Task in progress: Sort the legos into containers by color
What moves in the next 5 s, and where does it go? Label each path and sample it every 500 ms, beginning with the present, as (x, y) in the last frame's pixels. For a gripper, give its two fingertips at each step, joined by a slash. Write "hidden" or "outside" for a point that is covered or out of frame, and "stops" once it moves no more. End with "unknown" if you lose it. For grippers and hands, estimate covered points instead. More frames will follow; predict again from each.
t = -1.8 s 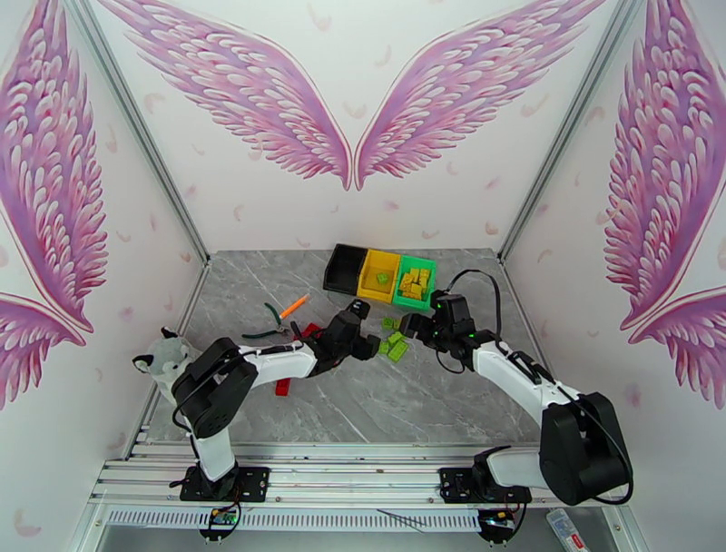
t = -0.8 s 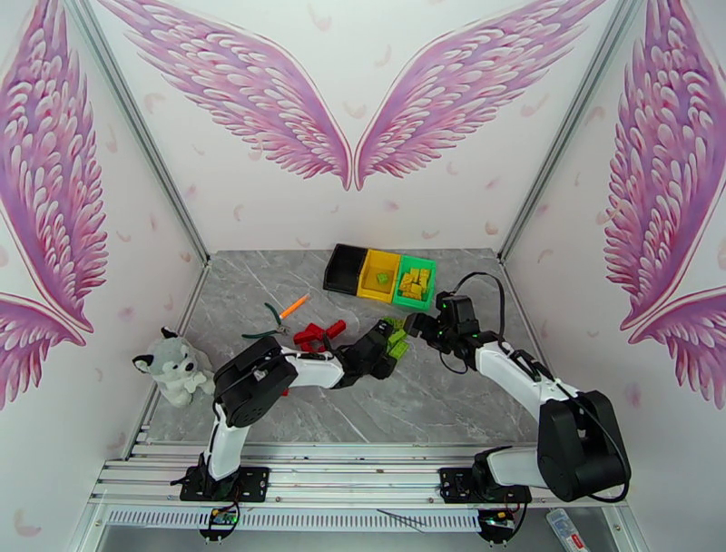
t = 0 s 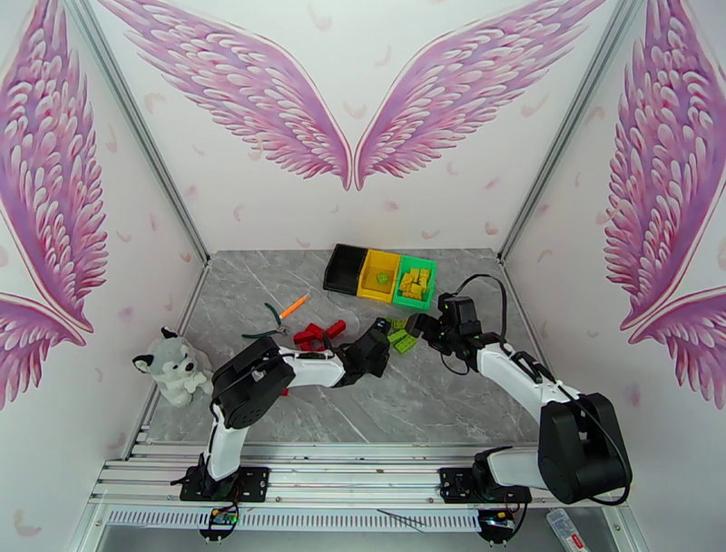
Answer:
left gripper: (380, 351)/(385, 362) (378, 312)/(380, 324) (378, 273)/(377, 287) (385, 265)/(382, 280) (385, 275)/(381, 291) (381, 315)/(375, 331) (381, 355)/(373, 372) (397, 362)/(390, 379) (401, 344)/(407, 360) (401, 340)/(410, 352) (396, 318)/(401, 331)

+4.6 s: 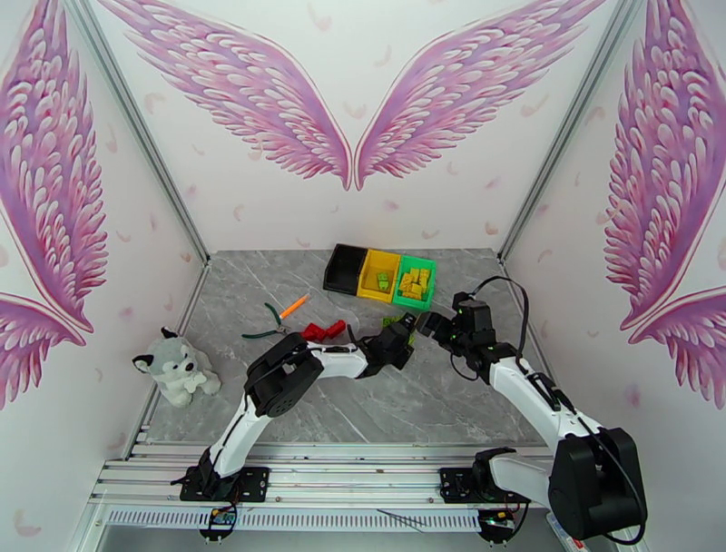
long green lego brick: (406, 342) hidden hidden (383, 271) (383, 271) (383, 271) (383, 271) (383, 271) (383, 271) (383, 271) hidden
left gripper: (400, 340)/(410, 351) (396, 314)/(400, 327) (391, 289)/(391, 304) (386, 274)/(382, 290) (382, 312)/(376, 329) (382, 337)/(376, 356) (388, 336)/(387, 353) (389, 327)/(392, 342) (386, 323)/(391, 336) (381, 322)/(384, 334) (383, 290)/(381, 305)
right gripper: (423, 313)/(417, 331) (418, 316)/(413, 333) (413, 318)/(409, 335) stops

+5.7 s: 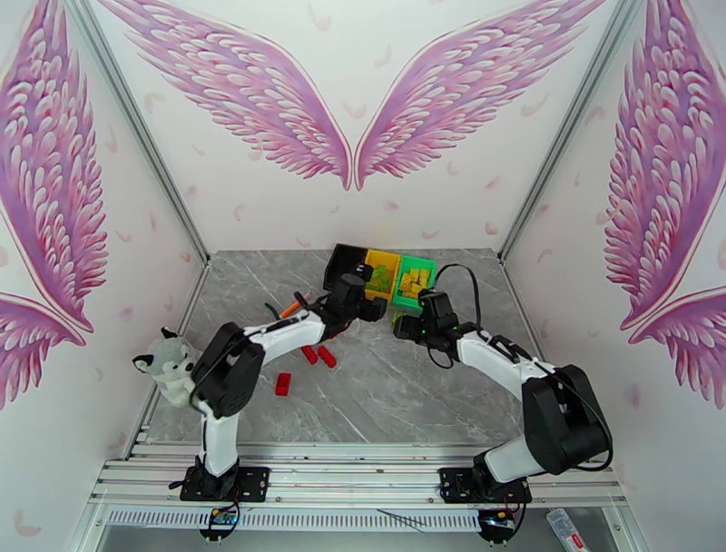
green lego brick: (400, 326) hidden hidden hidden hidden (382, 321) (378, 282) stops
left gripper: (382, 300)/(375, 318) (368, 322)/(361, 342) (353, 344)/(346, 365) (343, 361)/(335, 382) (350, 352)/(343, 374) (355, 343)/(349, 365) (351, 330)/(346, 352) (356, 330)/(349, 352) stops
right gripper: (399, 318)/(396, 335) (394, 318)/(392, 334) (389, 317)/(389, 333) (383, 317)/(385, 333) (378, 320)/(383, 332) (375, 313)/(381, 324) (381, 271)/(383, 285) (378, 262)/(377, 277) (387, 284)/(385, 299) (389, 305)/(388, 320) (389, 308)/(390, 320)

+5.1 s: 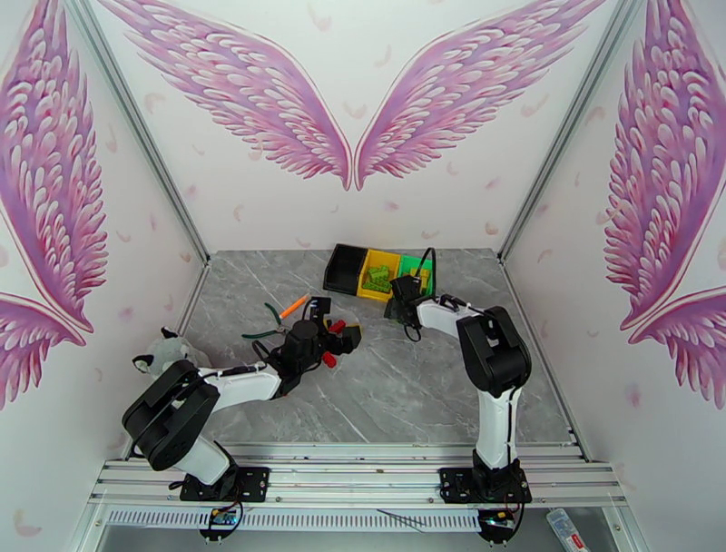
red lego brick: hidden (282, 384) (282, 384) (282, 384) (282, 384) hidden hidden hidden hidden hidden (339, 278)
left gripper: (357, 328)/(351, 350) (355, 326)/(349, 349) (336, 322)/(332, 344) (326, 321)/(323, 344) (312, 335)/(310, 357) (296, 369)/(297, 393) (288, 369)/(294, 396) (292, 366)/(295, 392) (296, 365)/(300, 384) (314, 324)/(316, 342) (345, 268)/(342, 287)
right gripper: (389, 308)/(390, 319) (394, 313)/(395, 326) (383, 290)/(384, 304) (369, 263)/(370, 277) (365, 269)/(364, 284) (351, 281)/(350, 297) (346, 286)/(346, 302) (348, 289)/(348, 305) (349, 288)/(349, 304) (356, 287)/(355, 303) (369, 283)/(367, 300)

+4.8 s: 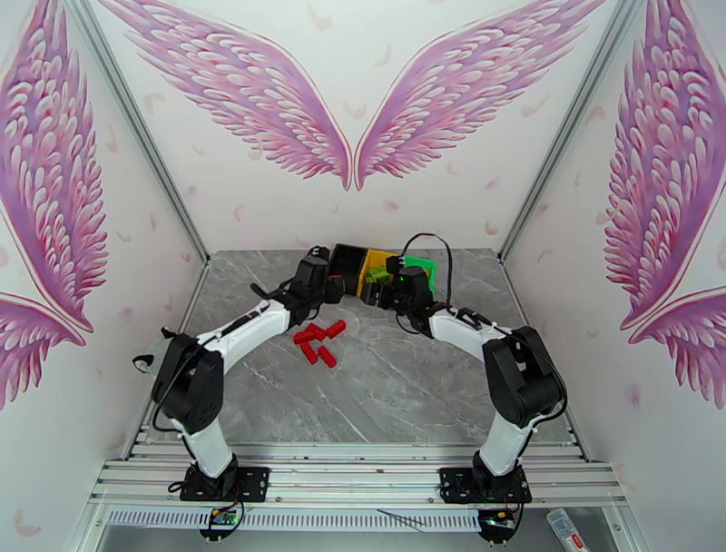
red lego brick: (334, 284) (346, 270) stops
red lego brick: (309, 352) (309, 352) (309, 352) (309, 352) hidden hidden hidden hidden (349, 271) stops
left gripper: (338, 278)/(337, 299) (355, 252)/(351, 269) (338, 289)/(338, 304) (320, 325)/(326, 338) (310, 346)/(320, 355) (307, 352)/(317, 358) (316, 333)/(323, 340) (332, 300)/(334, 311) (349, 267)/(345, 282) (345, 269)/(340, 287) (317, 299)/(316, 318)
right gripper: (365, 285)/(364, 302) (374, 281)/(372, 296) (365, 283)/(364, 299) (356, 285)/(355, 301) (352, 286)/(352, 302) (350, 288)/(350, 303) (352, 288)/(351, 304) (358, 288)/(357, 304) (364, 288)/(362, 304) (357, 291)/(356, 308) (336, 309)/(339, 326)

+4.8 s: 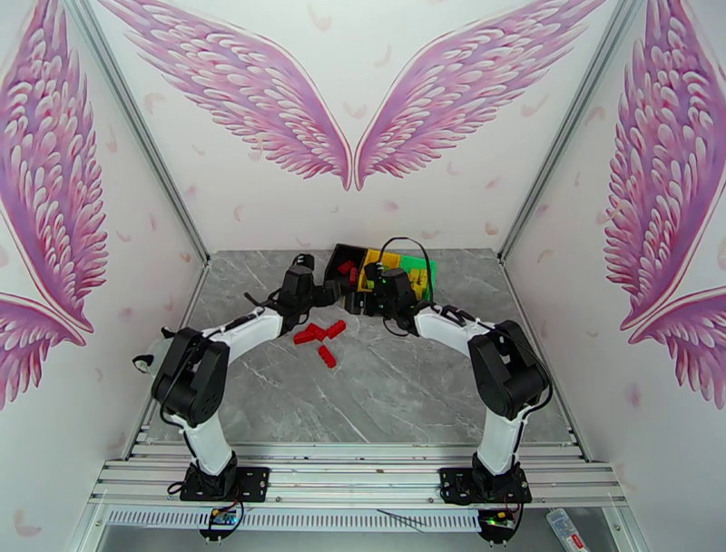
red lego brick: (327, 357) (327, 357) hidden hidden hidden hidden (343, 276) stops
left gripper: (336, 284)/(331, 303) (289, 321)/(294, 340) (284, 324)/(289, 341) (288, 327)/(292, 345) (309, 318)/(313, 337) (315, 319)/(316, 339) (309, 325)/(309, 346) (307, 323)/(307, 343) (305, 320)/(306, 340) stops
right gripper: (347, 294)/(348, 312) (320, 331)/(324, 348) (317, 353)/(326, 365) (321, 355)/(331, 365) (332, 318)/(339, 329) (339, 266)/(342, 280) (334, 255)/(336, 272) (331, 289)/(335, 305) (327, 323)/(334, 338) (325, 335)/(333, 349) (322, 342)/(330, 355)

